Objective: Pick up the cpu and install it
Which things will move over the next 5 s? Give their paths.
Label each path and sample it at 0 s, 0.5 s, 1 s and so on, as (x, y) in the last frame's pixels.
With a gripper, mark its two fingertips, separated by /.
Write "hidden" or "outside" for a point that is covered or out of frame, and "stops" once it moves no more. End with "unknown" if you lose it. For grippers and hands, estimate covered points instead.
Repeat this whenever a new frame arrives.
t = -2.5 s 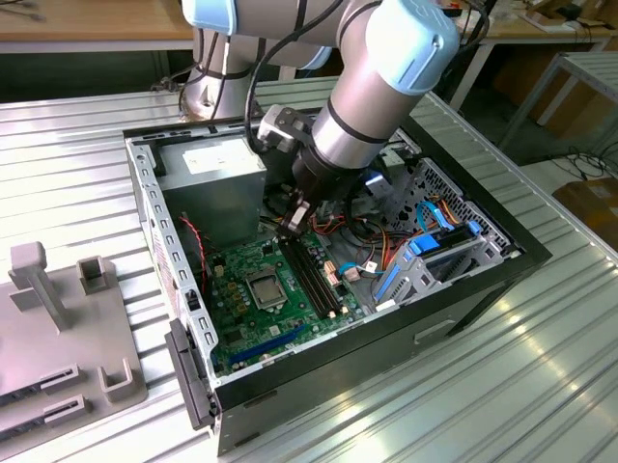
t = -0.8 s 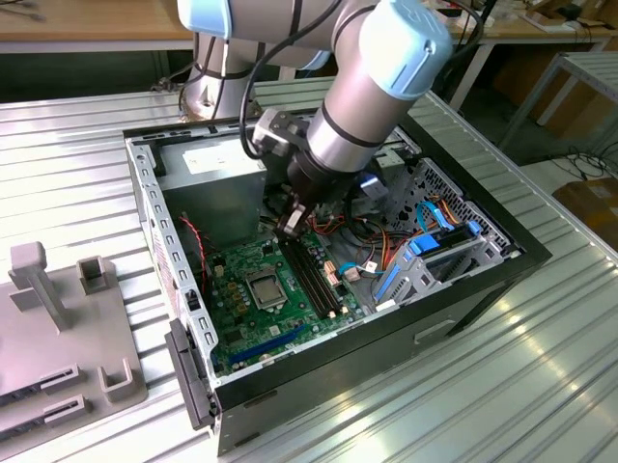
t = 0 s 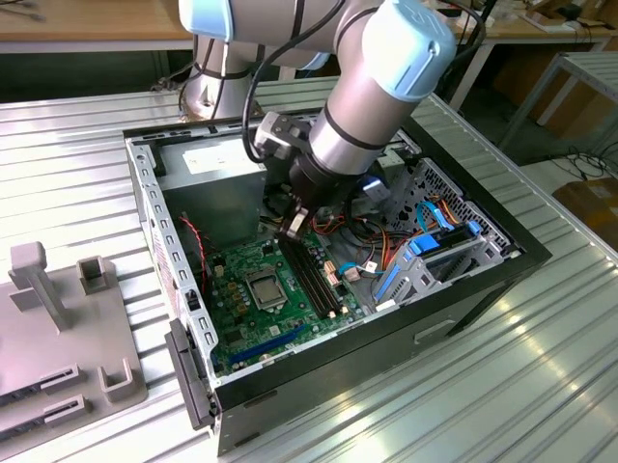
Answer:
gripper: (281, 237)/(281, 238) (282, 240)/(282, 241) (283, 244)/(283, 244) (284, 246)/(284, 246) (285, 249)/(285, 249) (287, 252)/(287, 252) (288, 250)/(288, 251) (288, 248)/(288, 248) (287, 250)/(287, 250) stops

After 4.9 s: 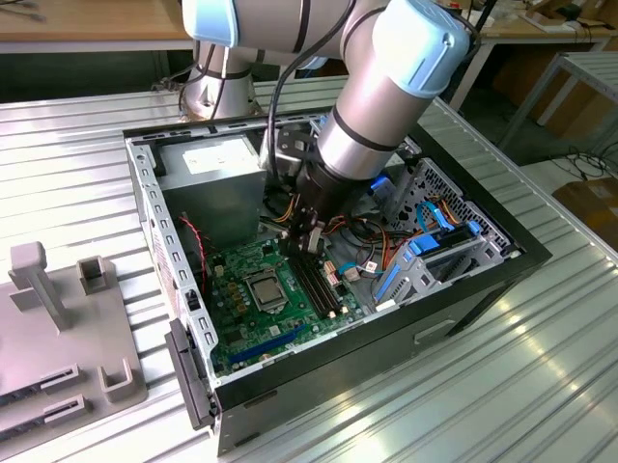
gripper: (287, 253)/(287, 253) (288, 255)/(288, 256) (289, 259)/(289, 259) (291, 263)/(291, 263) (291, 263)/(291, 263) (291, 263)/(291, 263) (291, 264)/(291, 264) (292, 265)/(292, 265) (292, 267)/(293, 267) (293, 270)/(294, 270) (294, 272)/(294, 272)

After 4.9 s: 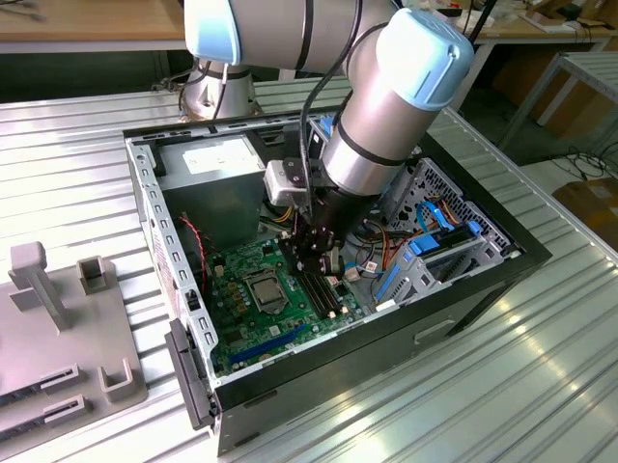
gripper: (294, 271)/(294, 272) (294, 274)/(294, 274) (295, 276)/(295, 277) (295, 277)/(295, 277) (293, 278)/(294, 278) (294, 278)/(295, 279) (294, 280)/(294, 280) (293, 280)/(293, 281) (293, 283)/(293, 284) stops

